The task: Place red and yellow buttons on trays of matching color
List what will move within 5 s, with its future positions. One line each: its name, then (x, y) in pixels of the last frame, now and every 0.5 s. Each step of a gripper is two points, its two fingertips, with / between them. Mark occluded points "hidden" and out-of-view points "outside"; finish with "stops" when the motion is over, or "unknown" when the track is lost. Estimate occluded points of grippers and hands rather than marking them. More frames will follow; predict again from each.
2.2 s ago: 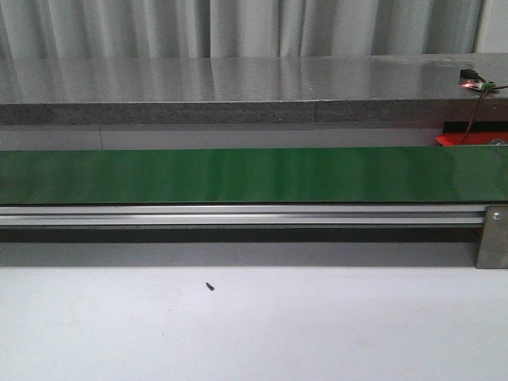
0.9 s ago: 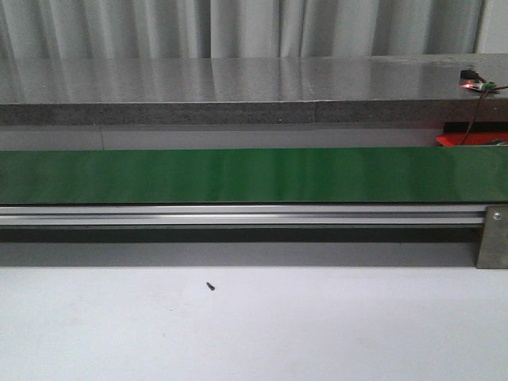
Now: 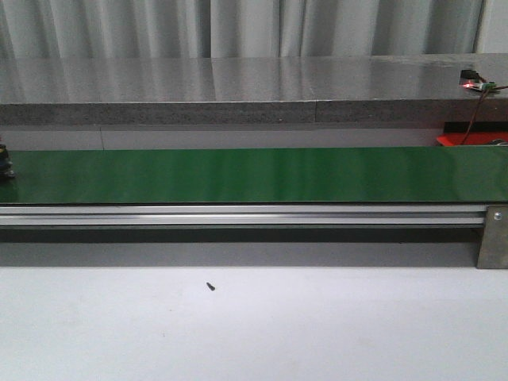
yellow push button: (2, 154) (12, 150) (24, 147) (44, 147) (67, 147) (86, 147) (105, 147) (126, 147) (146, 146) (165, 146) (185, 146)

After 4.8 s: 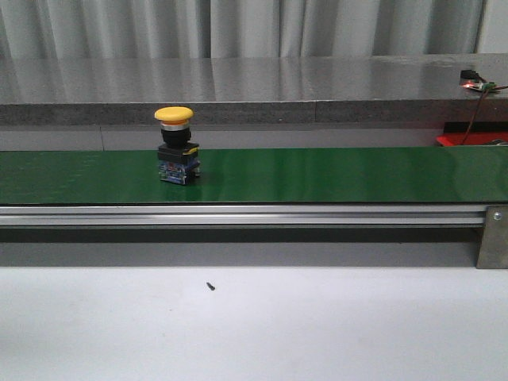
yellow push button: (177, 146) (198, 146) (216, 146) (234, 145) (253, 145) (272, 145) (292, 144) (312, 144) (355, 102) (451, 50) hidden
yellow push button: hidden hidden hidden (1, 152) (7, 147) (19, 144) (37, 144) (56, 144) (73, 143) (92, 143) (112, 143)
robot's right gripper: outside outside outside outside outside/(486, 5) (342, 91)/(380, 92) (313, 111)/(343, 105) (292, 133)/(318, 127) (313, 117)/(330, 115) (439, 11)/(461, 17) outside

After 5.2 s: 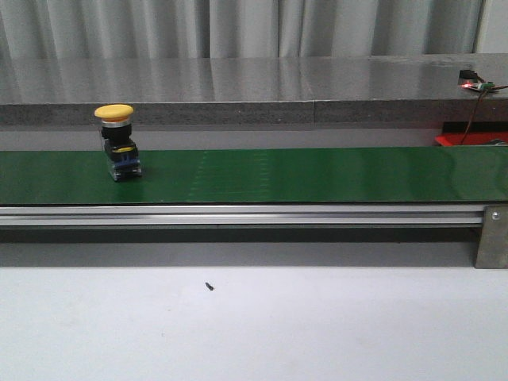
yellow push button: (120, 143) (138, 142) (157, 142) (176, 142) (194, 142) (213, 142) (232, 141) (250, 141) (269, 141) (283, 139) (302, 126)
robot's right gripper: outside outside outside outside outside outside (454, 93)/(501, 89) (355, 93)/(394, 90) (289, 115)/(327, 112) (273, 134)/(304, 133) (282, 121)/(303, 120)

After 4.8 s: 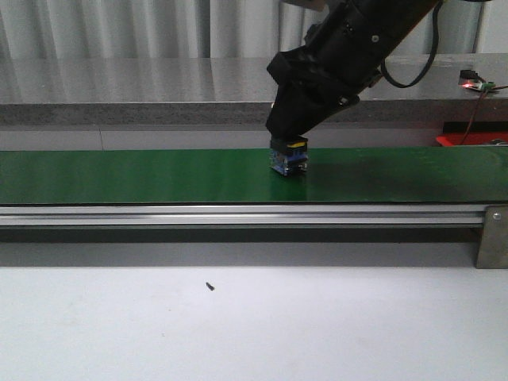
yellow push button: (289, 137) (321, 111) (489, 86) hidden hidden hidden hidden hidden hidden hidden hidden
robot's right gripper: (279, 133)/(299, 132) (309, 104)/(332, 103) (475, 73)/outside outside stops

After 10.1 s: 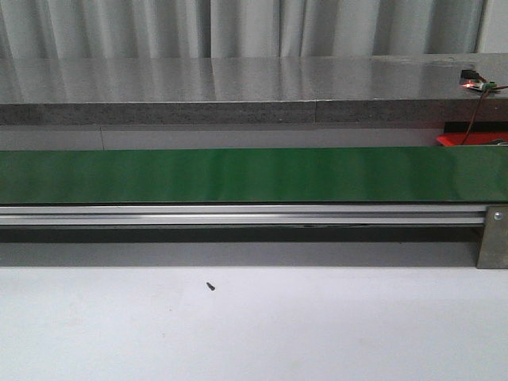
red push button: hidden hidden hidden hidden hidden hidden (2, 159) (8, 152) (25, 152) (42, 152) (52, 152)

